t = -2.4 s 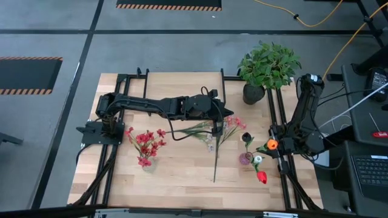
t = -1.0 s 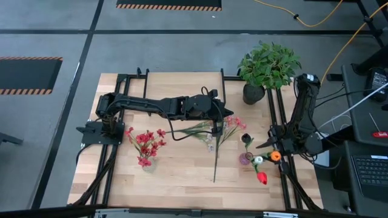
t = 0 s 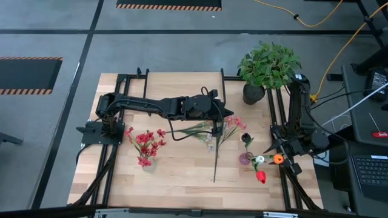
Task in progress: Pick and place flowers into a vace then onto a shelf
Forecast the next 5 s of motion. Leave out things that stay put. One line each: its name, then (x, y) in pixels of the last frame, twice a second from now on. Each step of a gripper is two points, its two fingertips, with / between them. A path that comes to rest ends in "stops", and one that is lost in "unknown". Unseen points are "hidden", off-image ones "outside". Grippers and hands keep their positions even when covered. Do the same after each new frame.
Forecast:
robot's left gripper: (233, 113)/(233, 113) (233, 113)/(233, 113) (233, 113)/(233, 113) (233, 113)/(233, 113) (233, 113)/(233, 113) (233, 113)/(233, 113) (224, 116)/(224, 117) (204, 120)/(205, 126) (202, 122)/(202, 128) (191, 127)/(191, 132) (187, 130)/(187, 135)
robot's right gripper: (269, 164)/(265, 154) (270, 168)/(265, 158) (266, 164)/(262, 155) (264, 156)/(261, 147) (256, 144)/(255, 134) (259, 130)/(259, 121) (258, 122)/(259, 111) (257, 123)/(258, 113) (252, 128)/(254, 118) (253, 121)/(256, 112) (253, 121)/(256, 112)

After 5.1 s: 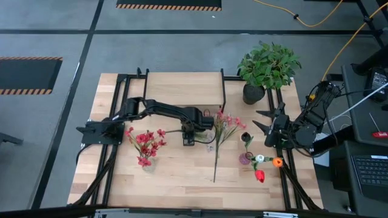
white flower bunch: (202, 131) (201, 129) (200, 124) (202, 120) (206, 115) (206, 107) (203, 99) (179, 102) (158, 105) (140, 107) (122, 109)
robot's left gripper: (186, 130)/(186, 135) (186, 132)/(186, 135) (184, 131)/(184, 131) (187, 122)/(187, 123) (193, 122)/(193, 122) (190, 112)/(190, 112) (191, 107)/(191, 107) (178, 108)/(178, 108) (163, 112)/(163, 112) (143, 119)/(143, 119) (129, 125)/(129, 125)

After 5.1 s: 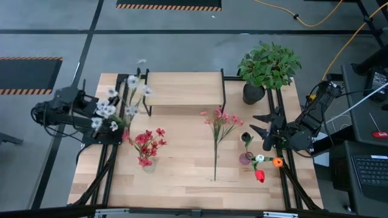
white flower bunch: (120, 109) (114, 113) (118, 117) (115, 121) (113, 131) (119, 139) (124, 144) (127, 147) (130, 148) (133, 149) (133, 149)
robot's left gripper: (127, 124)/(127, 125) (119, 130)/(119, 130) (125, 133)/(125, 133) (125, 139)/(125, 139) (128, 148)/(128, 148) (128, 153)/(128, 153) (135, 158)/(135, 158) (136, 159)/(136, 159) (137, 159)/(137, 159) (140, 159)/(140, 159) (140, 160)/(140, 160)

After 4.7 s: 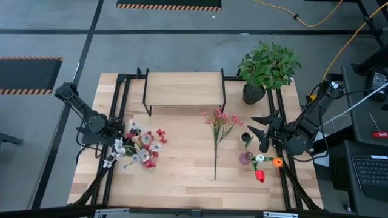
white flower bunch: (134, 149) (133, 149) (130, 149) (127, 148) stops
robot's left gripper: (140, 159)/(139, 159) (140, 159)/(140, 160) (143, 158)/(138, 163) (142, 156)/(137, 162) (139, 152)/(135, 158) (135, 146)/(131, 153) (130, 140)/(128, 146) (127, 133)/(126, 138) (128, 135)/(128, 139) (125, 137)/(127, 141) (120, 132)/(120, 135)

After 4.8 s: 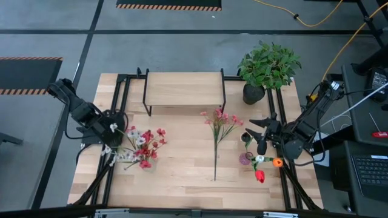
orange tulip: (268, 160) (268, 160) (268, 160) (268, 160) (267, 162) (262, 165) stops
red tulip: (256, 170) (256, 170) (256, 170) (256, 170) (255, 171) (248, 168) stops
robot's left gripper: (120, 132)/(121, 136) (120, 131)/(121, 134) (122, 123)/(123, 127) (130, 103)/(131, 107) (133, 102)/(135, 105) (134, 104)/(135, 108) (134, 119)/(134, 122) (127, 133)/(127, 136) (130, 136)/(130, 138) (132, 133)/(132, 135) (146, 132)/(146, 132)

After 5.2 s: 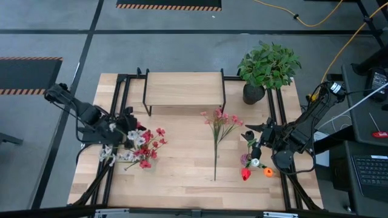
white flower bunch: (126, 150) (126, 149) (126, 149) (125, 149) (125, 150) (124, 151) (124, 153) (123, 154) (125, 155) (129, 148) (141, 133)
red flower bunch: (148, 147) (148, 147) (148, 147) (148, 147) (148, 147) (148, 147) (147, 146) (145, 145) (145, 142) (144, 132) (153, 113)
clear glass vase: (149, 165) (149, 165) (149, 165) (149, 165) (149, 165) (149, 165) (149, 165) (149, 164) (149, 162) (151, 154) (161, 137)
robot's left gripper: (147, 129)/(147, 129) (139, 136)/(139, 136) (134, 150)/(134, 150) (137, 152)/(137, 152) (141, 153)/(138, 158) (142, 153)/(140, 160) (145, 157)/(142, 164) (149, 158)/(145, 165) (151, 158)/(149, 163) (158, 144)/(157, 149) (167, 128)/(168, 132)

